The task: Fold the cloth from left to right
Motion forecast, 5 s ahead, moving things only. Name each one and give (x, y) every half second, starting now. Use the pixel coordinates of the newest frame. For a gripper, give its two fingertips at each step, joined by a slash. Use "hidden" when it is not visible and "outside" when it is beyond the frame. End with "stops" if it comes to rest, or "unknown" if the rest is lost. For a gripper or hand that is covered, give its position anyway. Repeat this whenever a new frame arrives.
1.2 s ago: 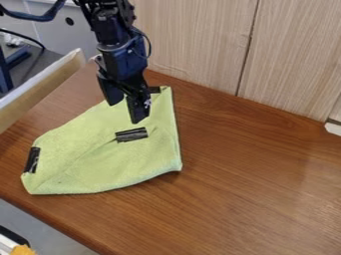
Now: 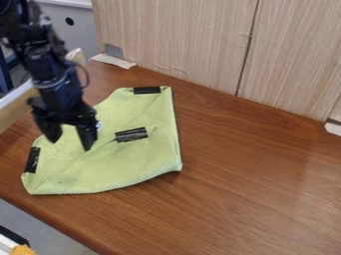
light green cloth with black tape: (112, 145) (112, 145) (112, 145) (111, 144) (111, 142) (117, 142) (131, 138) (145, 136) (156, 137) (159, 137) (159, 137)
black robot gripper: (54, 142)/(87, 150) (24, 157)/(58, 161) (8, 173)/(40, 175) (23, 170)/(36, 172) (32, 165)/(39, 168) (48, 152)/(55, 155) (95, 131)/(103, 134) (137, 133)/(145, 137) (161, 147)/(168, 150) (164, 153)/(174, 157) (160, 148)/(181, 158)

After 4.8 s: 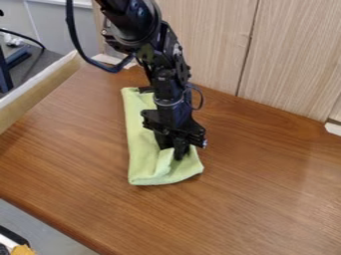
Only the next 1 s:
black robot gripper: (165, 153)/(178, 160) (153, 140)/(182, 154) (141, 125)/(172, 137)

